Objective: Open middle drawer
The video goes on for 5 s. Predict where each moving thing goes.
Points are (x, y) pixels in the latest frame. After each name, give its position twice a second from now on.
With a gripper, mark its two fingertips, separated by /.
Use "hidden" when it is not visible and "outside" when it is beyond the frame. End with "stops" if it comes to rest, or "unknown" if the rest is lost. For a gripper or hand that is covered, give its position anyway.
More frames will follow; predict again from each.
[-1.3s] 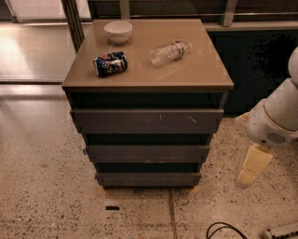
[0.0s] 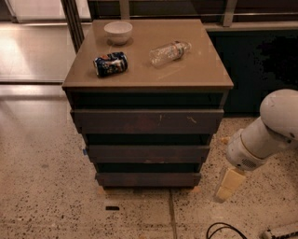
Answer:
robot gripper: (221, 140)/(218, 200) (213, 145)/(209, 201) (210, 147)/(207, 202) (199, 152)/(194, 204) (188, 156)/(182, 206) (187, 153)/(179, 200) (185, 150)/(177, 197) (181, 146)/(173, 192) (179, 146)/(172, 190) (176, 146)/(170, 188) (168, 144)/(164, 183)

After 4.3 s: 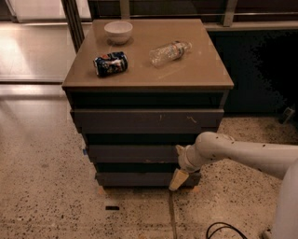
gray wooden drawer: (148, 138) (148, 138) (148, 138) (148, 138) (147, 140) (147, 142) (147, 145) (147, 147) (147, 151) (147, 157) (147, 163)
robot gripper: (177, 147)/(171, 189) (172, 145)/(167, 185) (169, 143)/(164, 181) (169, 143)/(164, 181) (170, 145)/(165, 183) (170, 147)/(165, 186) (170, 151)/(166, 190) (171, 153)/(166, 193) (172, 159)/(168, 200) (174, 167)/(170, 209) (175, 175)/(172, 218)

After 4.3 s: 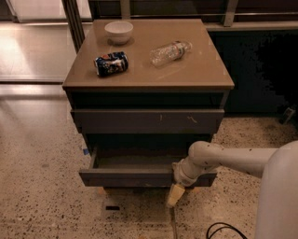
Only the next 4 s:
gray wooden drawer: (147, 155) (147, 161) (147, 167) (147, 170) (147, 171) (147, 174) (147, 178) (147, 181) (147, 181)
robot gripper: (174, 165)/(170, 206) (175, 173)/(171, 215) (176, 181)/(173, 224) (176, 186)/(174, 231) (176, 186)/(173, 234) (177, 190)/(174, 237) (179, 196)/(177, 237) (180, 200)/(178, 237) (179, 201)/(177, 237)

